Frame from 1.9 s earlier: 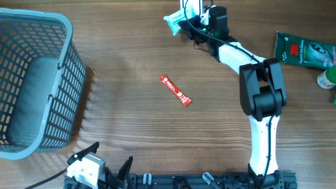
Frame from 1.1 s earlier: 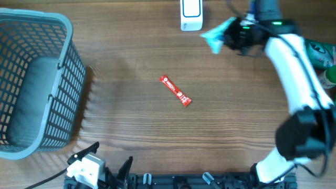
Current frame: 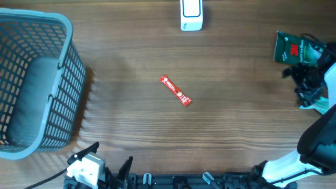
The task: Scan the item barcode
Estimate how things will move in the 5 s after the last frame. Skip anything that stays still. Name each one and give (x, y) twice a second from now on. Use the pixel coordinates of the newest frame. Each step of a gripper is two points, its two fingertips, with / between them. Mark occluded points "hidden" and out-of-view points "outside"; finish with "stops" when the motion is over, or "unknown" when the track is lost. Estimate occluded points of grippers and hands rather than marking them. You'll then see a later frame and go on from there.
red coffee stick sachet: (175, 90) (175, 90) (175, 90) (175, 91) (177, 95) (168, 104) (156, 114) (153, 114) (151, 115) stops
robot's right gripper: (283, 78)/(297, 100) (195, 79)/(215, 80) (165, 88)/(180, 76) (168, 94)/(179, 85) (176, 93)/(176, 93) (159, 101)/(159, 101) (153, 115)/(154, 115) (151, 118)/(152, 118) (149, 115)/(149, 116) stops

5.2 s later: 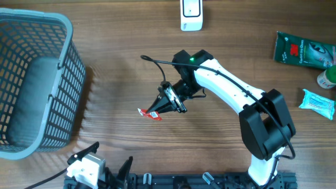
red coffee stick sachet: (150, 114) (149, 113) (148, 110) (148, 103) (170, 89) (191, 68) (203, 39) (204, 12) (215, 17) (276, 47) (295, 70)
robot's right gripper: (148, 114)/(148, 114) (147, 113)/(147, 113) (147, 112)/(147, 113) (145, 102)/(145, 103) (170, 88)/(170, 88) (189, 57)/(189, 58) (208, 33)/(209, 34) outside (202, 11)/(202, 12) (286, 43)/(287, 43) (300, 68)/(318, 84)

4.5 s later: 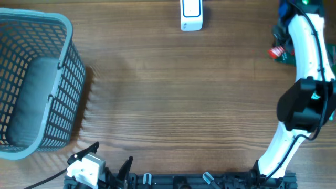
red coffee stick sachet: (282, 49) (296, 71) (303, 83) stops
robot's right gripper: (291, 46)/(291, 47) (300, 65)/(319, 82) (279, 29)/(302, 51) (273, 60)/(304, 75) (265, 62)/(304, 52) (232, 101)/(264, 82) (235, 102)/(267, 89) (241, 96)/(271, 91) (238, 99)/(266, 95) stops

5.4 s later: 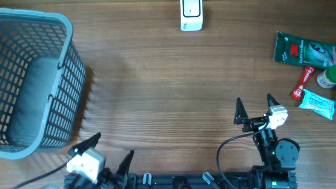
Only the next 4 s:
robot's left gripper: (102, 132)/(132, 150) (108, 102)/(135, 114) (100, 100)/(128, 106) (95, 97)/(124, 101) (97, 99)/(125, 103) (91, 99)/(119, 101) stops

